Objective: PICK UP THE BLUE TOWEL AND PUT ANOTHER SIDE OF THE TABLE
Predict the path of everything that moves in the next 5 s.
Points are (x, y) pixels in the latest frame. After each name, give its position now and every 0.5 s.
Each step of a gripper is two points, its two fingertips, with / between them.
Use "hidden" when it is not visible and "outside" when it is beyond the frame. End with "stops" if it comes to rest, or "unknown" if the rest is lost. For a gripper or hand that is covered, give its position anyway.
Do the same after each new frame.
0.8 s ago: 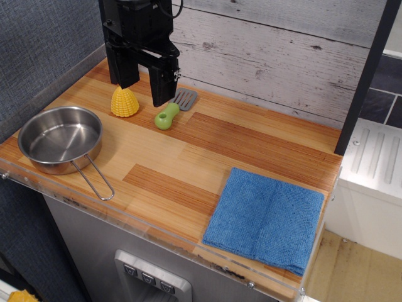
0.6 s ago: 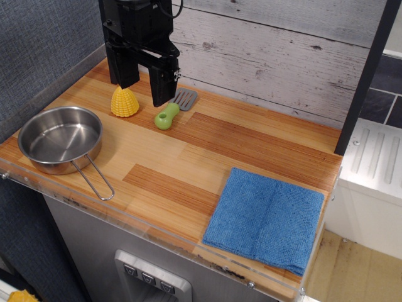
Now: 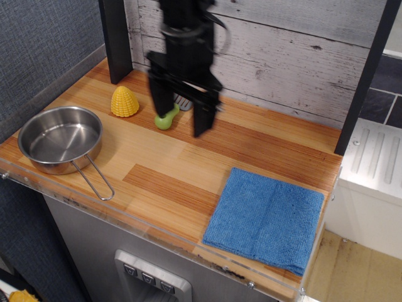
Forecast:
blue towel: (265, 220) (265, 220) (265, 220) (265, 220) (269, 215) (267, 188) (264, 150) (264, 142) (263, 146) stops
black robot gripper: (162, 117)/(198, 137) (212, 153)/(256, 175) (233, 192)/(277, 219) (237, 215)/(278, 245) (241, 212)/(280, 243) (241, 184)/(277, 211) (241, 148)/(274, 169) (244, 131)/(277, 152) (248, 104)/(284, 124) (225, 77)/(263, 97) (181, 78)/(222, 99)

